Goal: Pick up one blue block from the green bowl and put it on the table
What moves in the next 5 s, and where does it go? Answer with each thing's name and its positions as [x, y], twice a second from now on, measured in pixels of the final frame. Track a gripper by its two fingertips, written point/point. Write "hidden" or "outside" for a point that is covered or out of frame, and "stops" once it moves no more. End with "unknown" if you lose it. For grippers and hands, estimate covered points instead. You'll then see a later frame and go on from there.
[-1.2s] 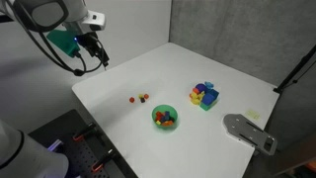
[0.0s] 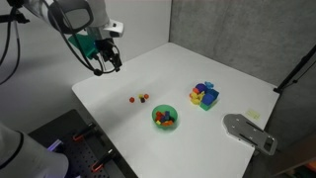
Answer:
small blue block: [167, 114] [167, 114] [167, 114] [167, 114] [167, 114] [167, 114] [167, 114] [167, 114] [168, 112] [163, 101] [149, 91]
gripper: [117, 71]/[106, 62] [132, 81]/[122, 73] [146, 91]/[136, 84] [160, 100]/[149, 93] [171, 109]/[160, 102] [174, 117]/[163, 109] [174, 119]/[163, 111] [172, 118]/[164, 113] [170, 117]/[167, 114] [168, 102]/[165, 100] [150, 92]/[147, 90]

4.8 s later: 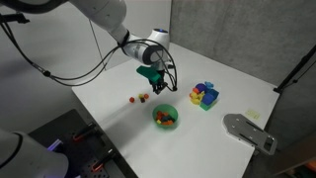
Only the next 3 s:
small blue block: [156, 92] [140, 92] [136, 98] [139, 105] [140, 107] [141, 108] [142, 109]
gripper: [158, 94]/[155, 92] [140, 93]/[137, 91] [137, 98]/[134, 96] [138, 102]/[133, 100] [144, 99]/[135, 94] [151, 91]/[142, 85] [156, 80]/[146, 72]

